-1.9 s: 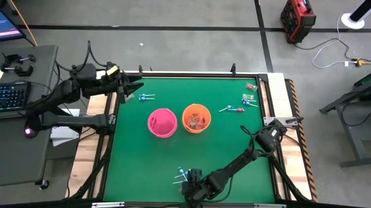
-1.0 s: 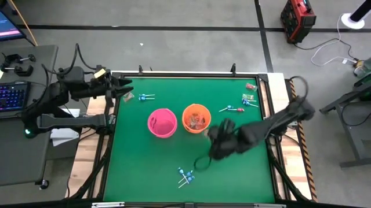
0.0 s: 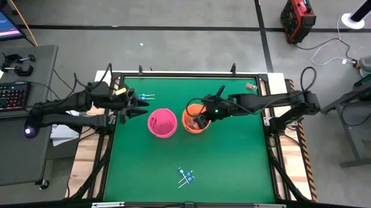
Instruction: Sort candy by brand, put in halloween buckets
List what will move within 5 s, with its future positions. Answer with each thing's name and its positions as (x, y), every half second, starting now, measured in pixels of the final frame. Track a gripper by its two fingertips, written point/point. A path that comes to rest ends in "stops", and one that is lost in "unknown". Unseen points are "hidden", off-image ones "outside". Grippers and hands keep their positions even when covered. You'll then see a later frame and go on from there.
clear-wrapped dark candy: hidden hidden hidden (127, 97) (127, 97) (158, 88) (191, 103) (193, 121) stops
robot's left gripper: (150, 105)/(148, 111) (143, 89)/(149, 93) (130, 92)/(137, 95) (126, 96)/(132, 99) (130, 96)/(130, 96) (157, 90)/(157, 90) (190, 105)/(190, 105) (195, 108)/(197, 113) (169, 68)/(173, 73) (161, 74)/(165, 79) (157, 73)/(160, 79)
robot's right gripper: (194, 120)/(200, 116) (221, 95)/(229, 91) (221, 74)/(227, 70) (221, 73)/(227, 69) (221, 73)/(227, 69) (221, 73)/(227, 69) (221, 73)/(227, 68) (223, 75)/(229, 71) (238, 76)/(246, 75) (244, 86)/(252, 84) (247, 87)/(251, 86)

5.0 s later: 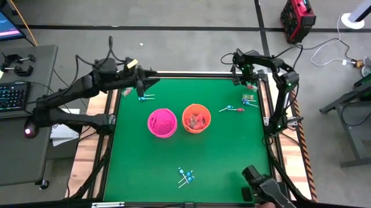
red wrapped candy: (252, 87) hidden hidden hidden (198, 119) stops
red wrapped candy: (127, 92) (127, 92) (127, 92) (127, 92) (127, 92) (127, 92) (127, 92) (127, 92) (128, 90) hidden (195, 112)
robot's left gripper: (157, 73)/(160, 79) (144, 67)/(146, 73) (138, 59)/(143, 64) (139, 56)/(145, 61) (137, 54)/(143, 58) (133, 63)/(140, 65) (127, 83)/(132, 87) (125, 88)/(130, 91) (127, 89)/(127, 89) (157, 76)/(157, 76) (194, 105)/(194, 105)
robot's right gripper: (247, 87)/(251, 86) (246, 86)/(246, 86) (218, 77)/(218, 77) (202, 118)/(202, 118) (200, 126)/(201, 120) (202, 99)/(204, 91) (203, 98)/(206, 89) (204, 98)/(207, 90) (204, 98)/(207, 90) (216, 80)/(221, 71) (219, 76)/(225, 69)

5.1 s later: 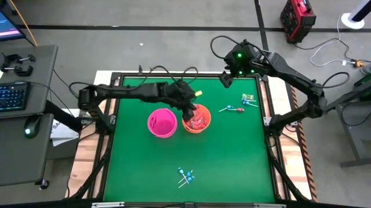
green wrapped candy: (248, 97) (248, 97) (248, 97) hidden hidden hidden hidden hidden (194, 118) (192, 120) (191, 121)
robot's left gripper: (195, 108)/(195, 108) (185, 98)/(188, 104) (164, 72)/(168, 77) (162, 88)/(166, 92) (161, 89)/(165, 94) (150, 78)/(155, 83) (138, 71)/(143, 76) (141, 73)/(146, 79) (146, 78)/(148, 84) (155, 85)/(153, 93) (146, 100)/(146, 100)
robot's right gripper: (219, 76)/(225, 69) (226, 78)/(234, 72) (240, 93)/(249, 93) (240, 94)/(249, 94) (243, 95)/(248, 95) (243, 90)/(243, 90) (213, 90)/(213, 90) (201, 114)/(201, 114) (196, 120)/(197, 118) (197, 112)/(199, 104) (222, 104)/(222, 103)

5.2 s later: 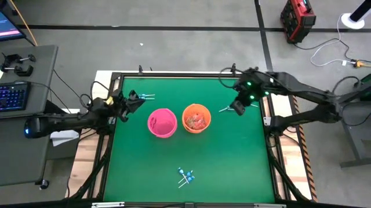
robot's left gripper: (145, 101)/(145, 101) (145, 103)/(145, 103) (146, 104)/(146, 104) (138, 103)/(138, 104) (140, 107)/(140, 107) (145, 116)/(145, 116) (145, 116)/(145, 116) (145, 120)/(145, 120) (145, 120)/(145, 121) (145, 112)/(145, 112) (140, 97)/(140, 97)
robot's right gripper: (230, 107)/(230, 106) (230, 115)/(230, 115) (229, 129)/(229, 129) (233, 128)/(233, 128) (229, 121)/(229, 121) (231, 119)/(231, 119) (234, 114)/(234, 114) (234, 114)/(234, 114) (234, 114)/(234, 114) (234, 114)/(234, 114) (237, 105)/(237, 105)

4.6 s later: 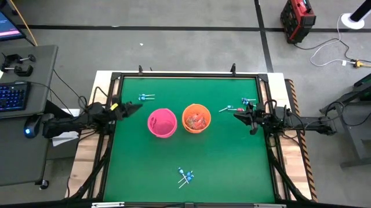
robot's left gripper: (143, 106)/(143, 106) (140, 98)/(140, 98) (142, 102)/(142, 102) (143, 104)/(143, 104) (143, 104)/(143, 104) (143, 104)/(143, 104) (143, 104)/(143, 104) (143, 104)/(143, 104) (143, 104)/(143, 104) (142, 100)/(142, 101) (142, 100)/(142, 101)
robot's right gripper: (234, 114)/(234, 114) (238, 103)/(238, 103) (238, 103)/(238, 103) (241, 93)/(241, 93) (237, 99)/(239, 98) (233, 110)/(238, 107) (239, 114)/(242, 109) (240, 114)/(241, 112) (229, 105)/(230, 104) (183, 113)/(183, 112) (165, 124)/(166, 121)

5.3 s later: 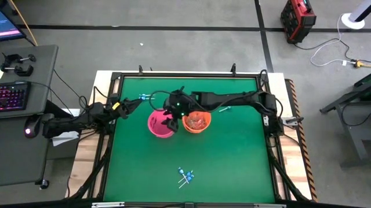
red lollipop: (167, 117) (167, 121) (167, 125) stops
blue lollipop: (147, 95) (147, 95) (147, 95) (147, 95) (146, 95) (145, 94) (149, 93) (156, 98) hidden hidden (161, 129)
robot's left gripper: (142, 100)/(142, 101) (142, 100)/(143, 103) (144, 92)/(148, 97) (144, 90)/(146, 95) (145, 93)/(147, 98) (144, 96)/(144, 96) (149, 92)/(149, 92) (153, 115)/(153, 115) (161, 123)/(161, 124) (155, 119)/(158, 125) (141, 116)/(142, 124)
robot's right gripper: (162, 123)/(164, 115) (166, 112)/(167, 104) (191, 92)/(194, 83) (202, 101)/(207, 91) (204, 101)/(209, 90) (204, 101)/(209, 91) (204, 101)/(209, 91) (218, 98)/(223, 87) (214, 94)/(219, 83) (213, 107)/(216, 97) (192, 168)/(196, 157)

